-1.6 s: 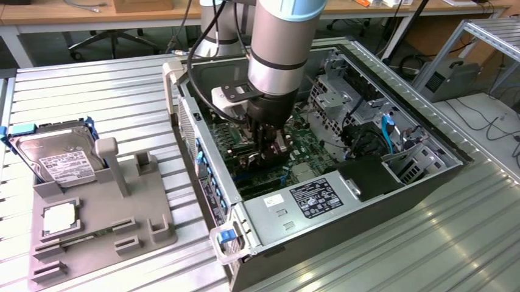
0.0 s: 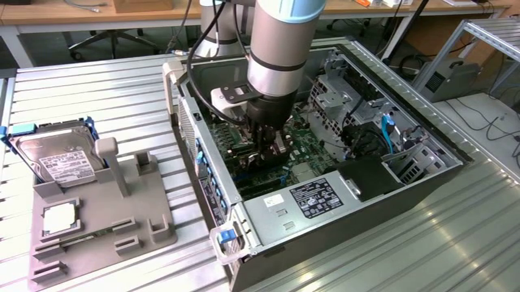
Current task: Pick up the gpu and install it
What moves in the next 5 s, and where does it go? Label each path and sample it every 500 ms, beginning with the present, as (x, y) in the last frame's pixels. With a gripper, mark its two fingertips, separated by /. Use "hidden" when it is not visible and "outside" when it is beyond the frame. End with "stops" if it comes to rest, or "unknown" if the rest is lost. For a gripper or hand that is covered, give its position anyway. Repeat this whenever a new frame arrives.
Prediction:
gripper: (256, 156)/(260, 163) (256, 156)/(260, 163) (256, 156)/(260, 163) (255, 156)/(260, 164) (253, 151)/(263, 167) (253, 151)/(263, 167) (254, 150)/(263, 166) (254, 146)/(264, 163) (255, 142)/(265, 158) (256, 137)/(266, 154) (256, 134)/(267, 151)

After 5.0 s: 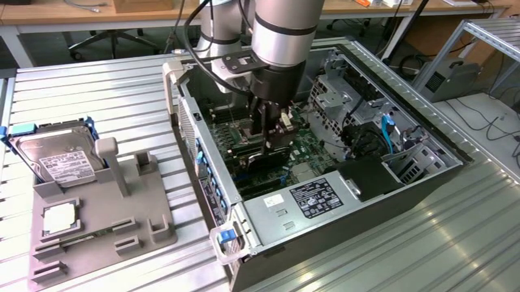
gripper: (256, 134)/(267, 151) (256, 133)/(267, 150) (256, 133)/(267, 150) (257, 131)/(267, 148) (257, 129)/(268, 146) (258, 128)/(268, 145) (258, 128)/(268, 145) (258, 128)/(268, 145) (258, 128)/(268, 145) (260, 133)/(265, 140) (262, 136)/(263, 137)

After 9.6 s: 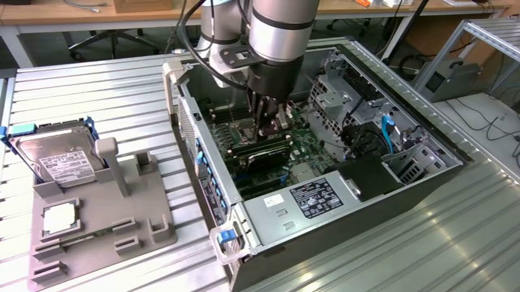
gripper: (260, 139)/(260, 139) (259, 142)/(259, 142) (258, 145)/(258, 145) (257, 145)/(257, 146) (256, 147)/(256, 147) stops

